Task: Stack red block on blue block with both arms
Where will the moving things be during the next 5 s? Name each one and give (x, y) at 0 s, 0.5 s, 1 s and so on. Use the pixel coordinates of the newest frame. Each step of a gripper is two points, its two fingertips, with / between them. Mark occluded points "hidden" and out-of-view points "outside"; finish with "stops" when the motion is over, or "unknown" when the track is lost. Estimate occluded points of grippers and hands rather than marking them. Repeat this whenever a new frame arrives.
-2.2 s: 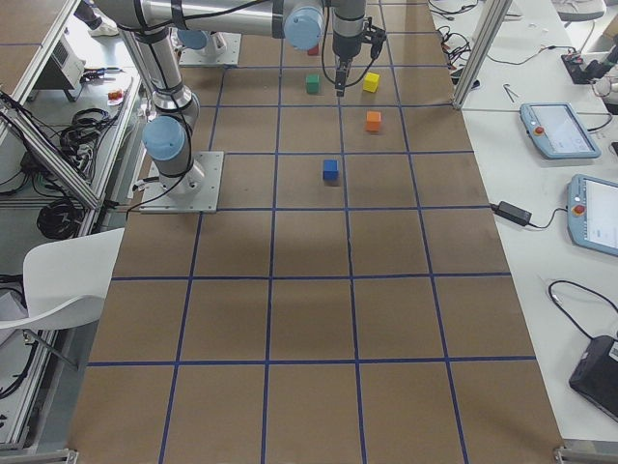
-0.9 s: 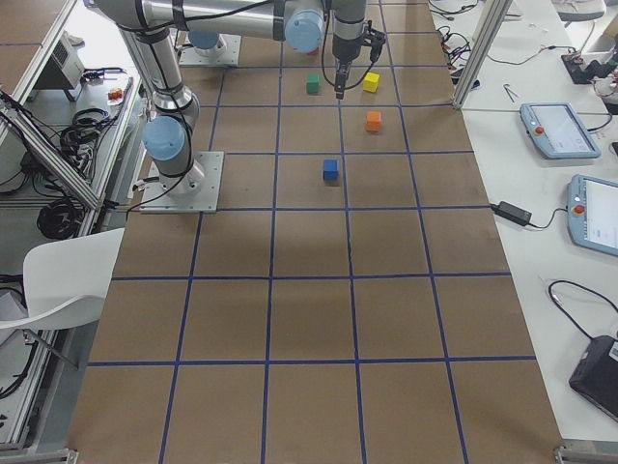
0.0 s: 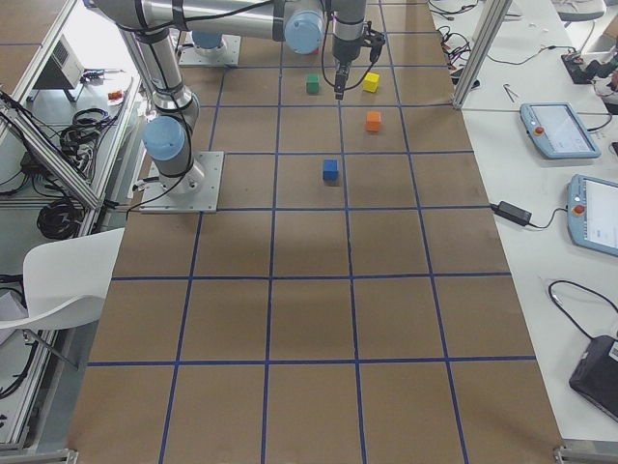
red block: hidden hidden hidden (333, 71) (331, 89) (329, 105) stops
robot's left gripper: (305, 36)/(307, 48) (314, 36)/(314, 44) (329, 40)/(330, 47) (330, 65)/(332, 72) (327, 85)/(329, 93) (324, 96)/(325, 105) (328, 86)/(331, 100) (339, 49)/(344, 64) (337, 3)/(340, 17) outside/(325, 4) outside/(317, 6)

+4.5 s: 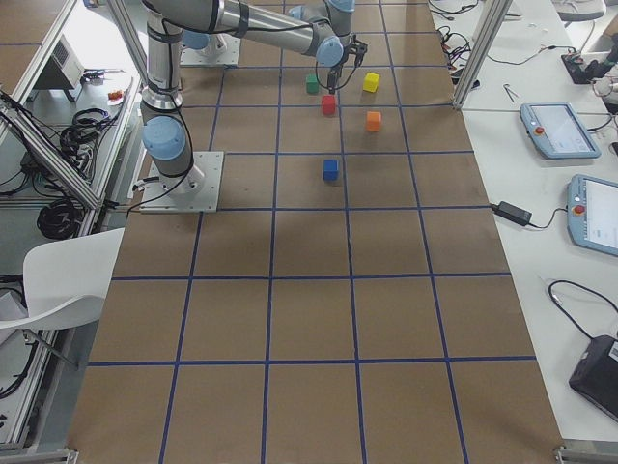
red block: (328, 106) (328, 106) (328, 106) (328, 106) (328, 106) (328, 106) (329, 105) (330, 103) (321, 124) (320, 137) (324, 145)
robot's left gripper: outside/(326, 4) outside/(317, 7) stops
robot's right gripper: (337, 77)/(331, 93) (338, 83)/(332, 98) (339, 86)/(333, 101) (339, 90)/(333, 105) (335, 95)/(329, 110) (331, 97)/(326, 112) (331, 101)/(328, 112) (336, 102)/(332, 111) (328, 120)/(325, 130) (323, 135)/(320, 145) (331, 143)/(328, 154)

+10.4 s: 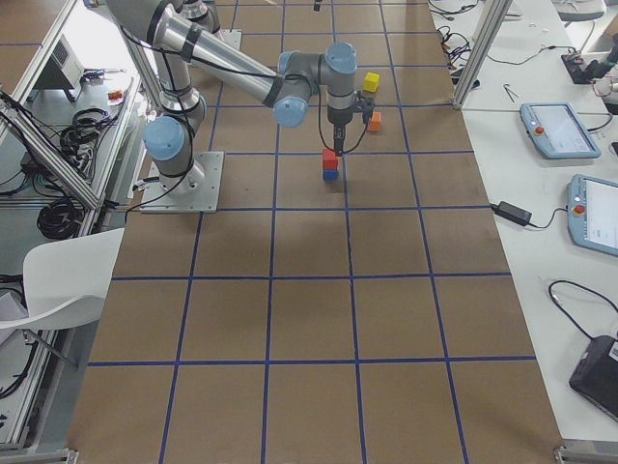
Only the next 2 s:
robot's left gripper: outside/(315, 11) (316, 0)/(316, 12) outside/(318, 6) outside outside
robot's right gripper: (340, 134)/(339, 154) (337, 91)/(335, 111) (336, 76)/(333, 95) (352, 79)/(348, 99) (355, 78)/(350, 98)

